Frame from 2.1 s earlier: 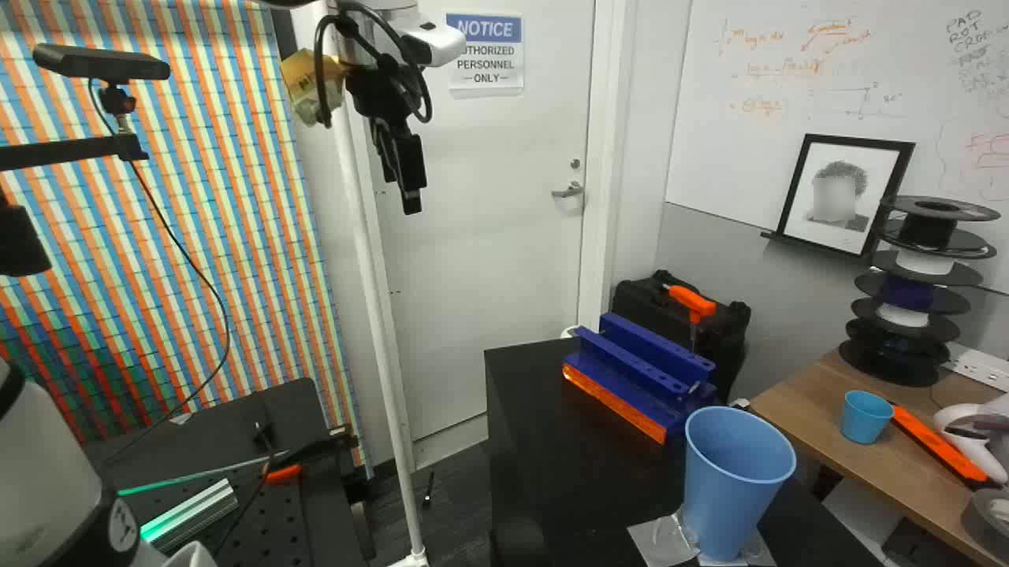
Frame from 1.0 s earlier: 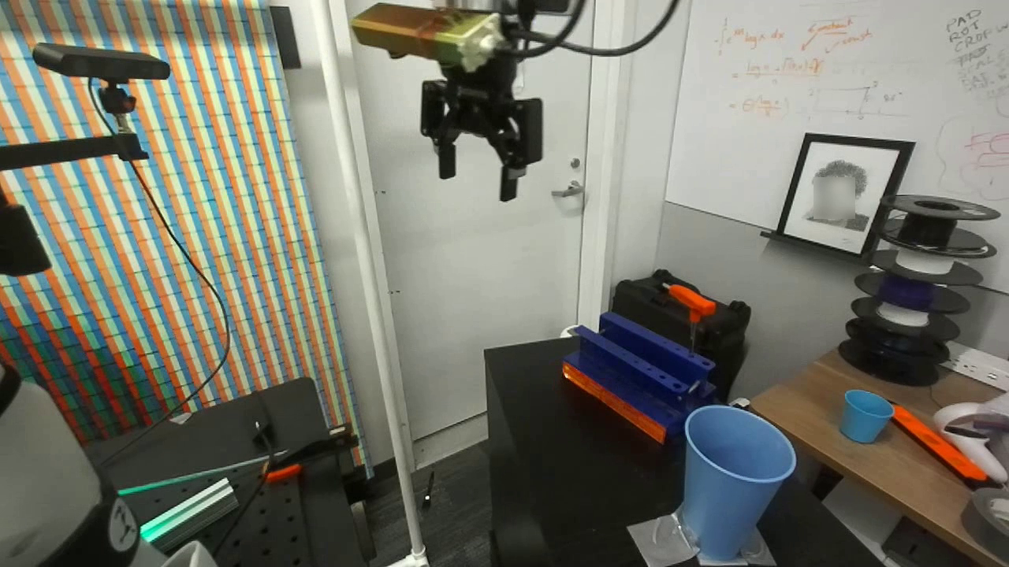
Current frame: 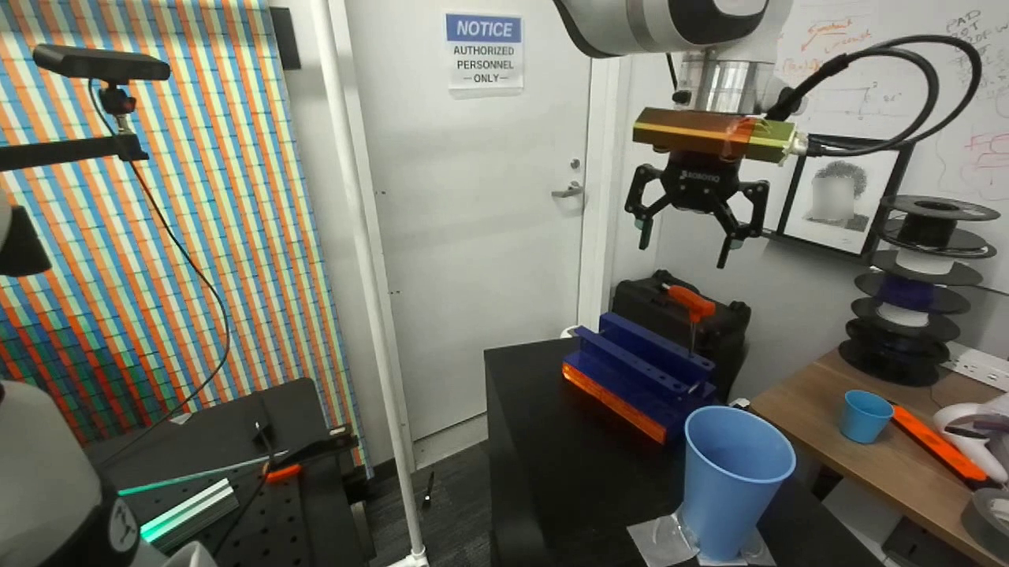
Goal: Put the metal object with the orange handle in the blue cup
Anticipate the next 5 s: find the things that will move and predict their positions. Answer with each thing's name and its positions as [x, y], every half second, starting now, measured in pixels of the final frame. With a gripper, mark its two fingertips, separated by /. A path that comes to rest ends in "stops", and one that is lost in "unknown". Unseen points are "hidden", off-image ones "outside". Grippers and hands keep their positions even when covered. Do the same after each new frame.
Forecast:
gripper: [719, 268]/[646, 252] [737, 294]/[667, 275] [719, 321]/[653, 302] [723, 316]/[671, 306] [706, 303]/[693, 301] [711, 304]/[672, 299] [723, 293]/[652, 285] [727, 286]/[659, 279] [729, 284]/[669, 272] [686, 273]/[647, 256] [687, 275]/[666, 251]

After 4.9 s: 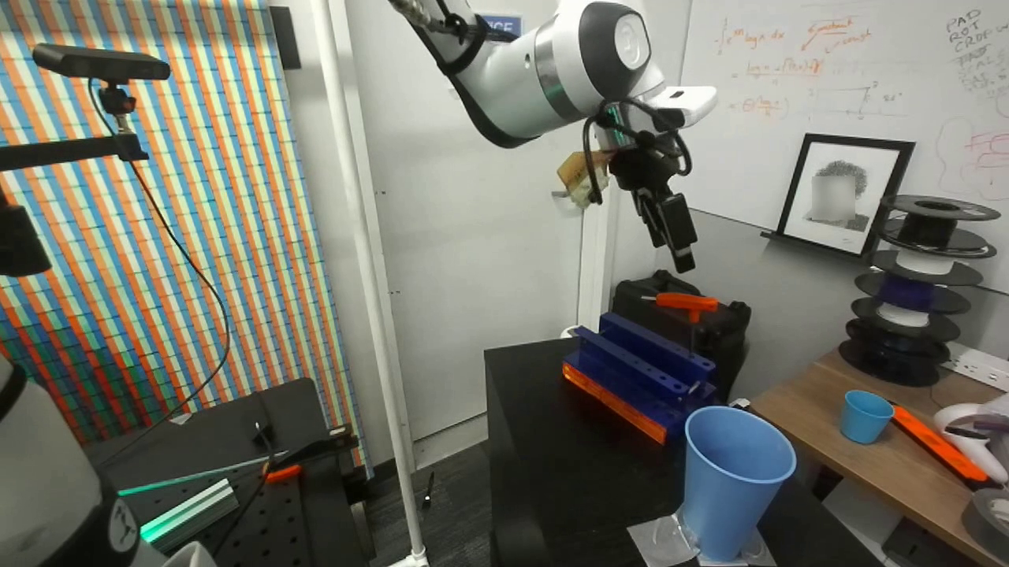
orange-handled T hex key: [687, 313] [687, 313] [688, 313] [690, 313] [691, 314] [691, 315] [688, 311] [673, 263] [652, 247] [668, 260] [696, 281]
gripper: [685, 270]/[661, 247] [709, 302]/[704, 267] [659, 315]/[668, 277] [658, 322]/[670, 283] [673, 329]/[686, 288] [689, 330]/[696, 307] [691, 319]/[693, 309] [679, 266]/[679, 257] [655, 239]/[657, 229] [661, 267]/[666, 256] [721, 282]/[728, 268]

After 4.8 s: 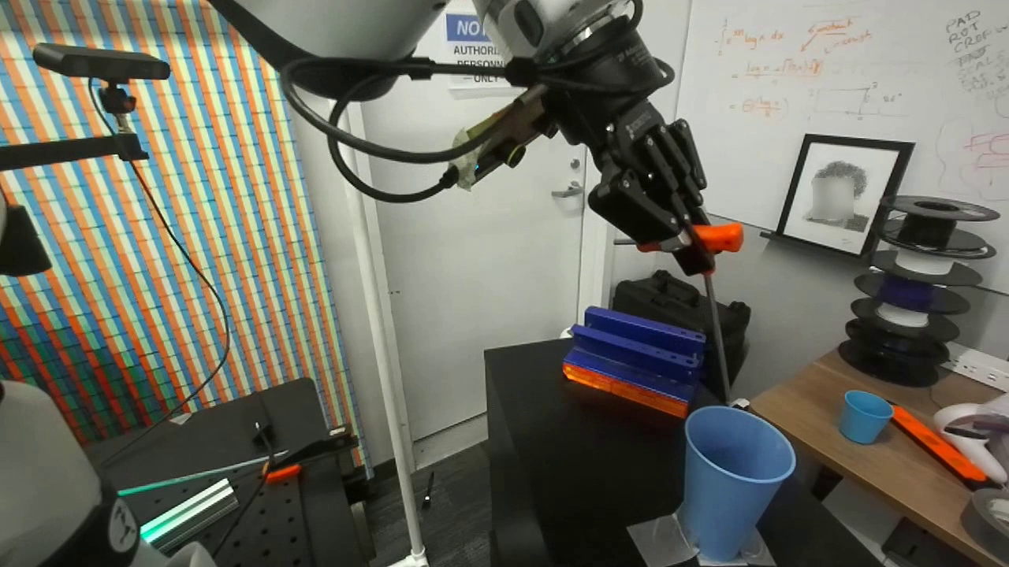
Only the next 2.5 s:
orange-handled T hex key: [698, 265] [693, 306] [688, 349] [684, 403] [681, 441] [679, 436]
gripper: [703, 268]/[710, 255] [727, 299]/[733, 283] [687, 351]/[693, 336] [667, 407]/[675, 389] [662, 375]/[682, 316] [549, 295]/[557, 243]

